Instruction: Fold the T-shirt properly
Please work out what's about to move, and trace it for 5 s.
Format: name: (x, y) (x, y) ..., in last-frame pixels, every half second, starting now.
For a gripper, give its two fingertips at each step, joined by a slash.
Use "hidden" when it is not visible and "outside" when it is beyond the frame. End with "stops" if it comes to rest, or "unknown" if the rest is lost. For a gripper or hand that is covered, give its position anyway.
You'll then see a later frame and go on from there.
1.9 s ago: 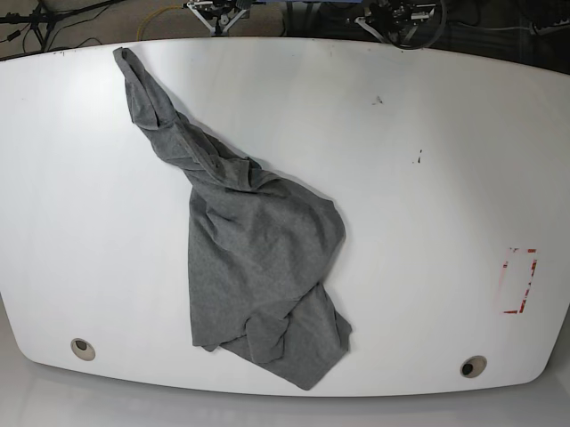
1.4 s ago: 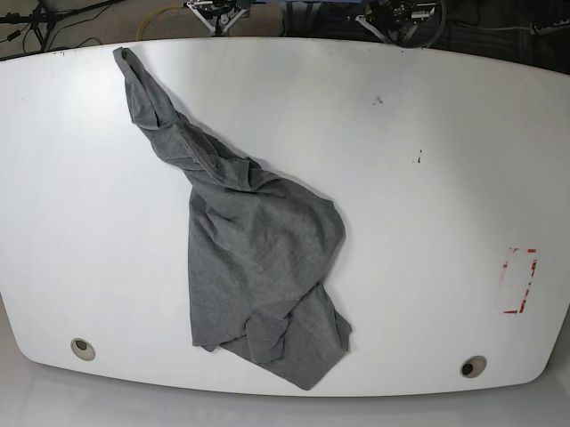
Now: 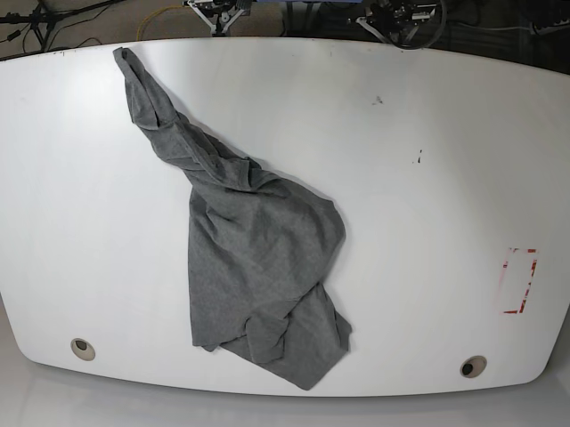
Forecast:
robot's left gripper: (379, 40)/(372, 40) (379, 41)/(372, 41) (379, 42)/(372, 42) (380, 42)/(372, 42) (387, 23)/(380, 23) (390, 25)/(383, 25) (391, 18)/(384, 18) (395, 2)/(388, 2) (415, 1)/(407, 1) outside outside
robot's right gripper: (239, 11)/(223, 10) (239, 11)/(223, 10) (240, 9)/(224, 9) (240, 9)/(224, 9) (244, 10)/(227, 10) (243, 10)/(227, 10) (238, 12)/(222, 12) outside outside outside outside

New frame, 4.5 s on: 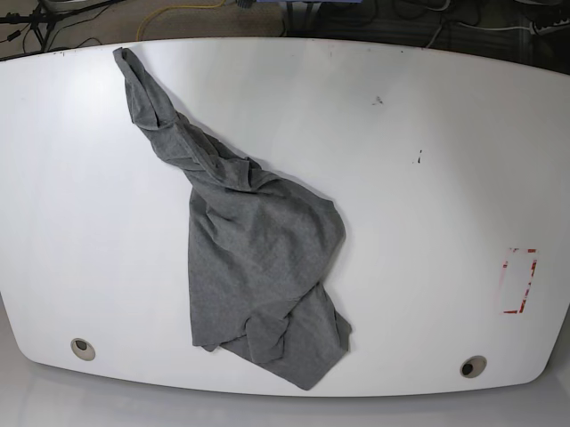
robot's left gripper: outside outside (464, 23)/(453, 22) (475, 75)/(451, 72) (475, 118)/(441, 113) (480, 128)/(445, 123) (488, 124)/(454, 121) (502, 125)/(469, 123) stops
robot's right gripper: outside outside (199, 8)/(177, 10) (202, 60)/(179, 62) (213, 115)/(189, 118) (234, 148)/(210, 154) (281, 169)/(246, 191) (265, 182)/(234, 206) (266, 168)/(238, 192) (259, 173)/(230, 195) (247, 176)/(228, 190)

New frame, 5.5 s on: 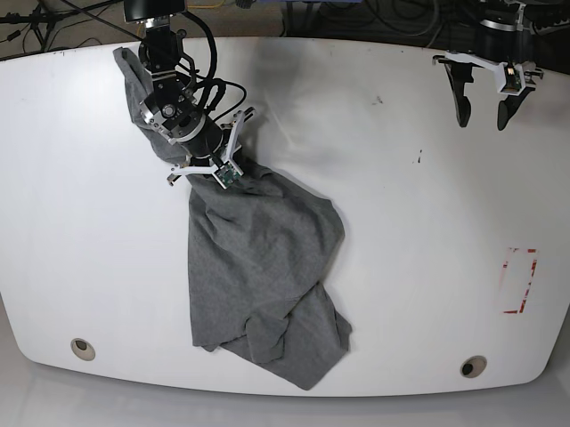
grey T-shirt: (250, 239) (251, 242) (257, 258) (271, 301) (283, 307) (284, 306) (284, 306) (284, 306) (284, 306) (285, 298) (283, 294)
robot's left gripper: (501, 131)/(468, 128) (492, 136)/(459, 133) (465, 168)/(432, 164) (448, 198)/(416, 194) (410, 213)/(383, 212) (379, 235)/(353, 234) (354, 243)/(329, 241) (347, 242)/(322, 240) (331, 243)/(330, 243) (344, 230)/(344, 230) (421, 230)/(420, 230)
robot's right gripper: (242, 173)/(236, 178) (243, 198)/(241, 200) (263, 300)/(261, 302) outside outside outside outside outside outside outside outside

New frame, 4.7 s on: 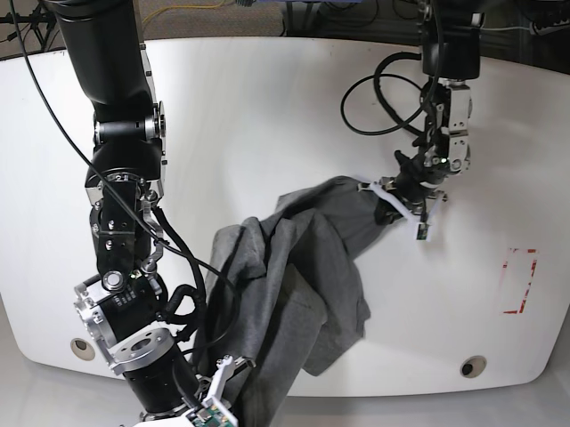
grey T-shirt: (285, 291) (281, 296) (289, 329) (356, 383) (382, 392) (360, 354) (325, 303) (301, 250) (306, 203) (305, 173) (306, 155)
robot's left gripper: (379, 228)/(379, 228) (457, 247)/(457, 247) (529, 328)/(529, 328) outside outside outside (567, 384)/(566, 384) (531, 278)/(530, 278) (517, 183)/(516, 183) (512, 130)/(512, 130) (508, 100)/(508, 100)
robot's right gripper: outside outside outside outside outside outside (53, 394)/(50, 396) (82, 272)/(80, 273) (106, 181)/(104, 182) (118, 129)/(116, 129) (136, 98)/(133, 98)

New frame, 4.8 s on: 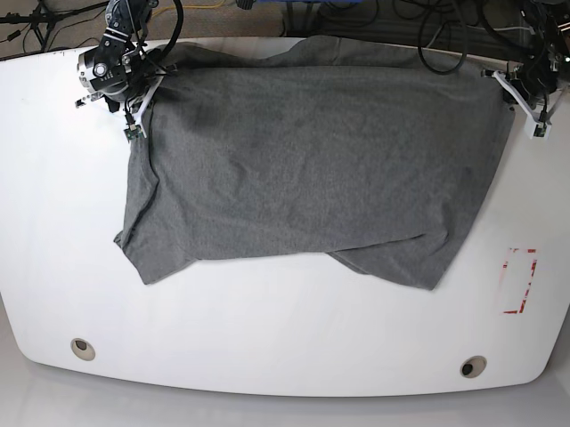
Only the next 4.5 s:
robot's left gripper: (509, 109)/(508, 109) (507, 94)/(507, 94) (508, 108)/(508, 108) (509, 100)/(508, 100) (511, 100)/(506, 99) (527, 110)/(493, 104) (537, 142)/(501, 137) (536, 150)/(500, 145) (535, 155)/(498, 150) (536, 164)/(499, 158)
robot's right gripper: (135, 104)/(133, 105) (135, 99)/(133, 99) (135, 104)/(132, 104) (135, 103)/(132, 103) (144, 102)/(119, 107) (144, 128)/(97, 137) (133, 151)/(86, 162) (150, 135)/(103, 147) (157, 166)/(109, 177) (173, 213)/(128, 222)

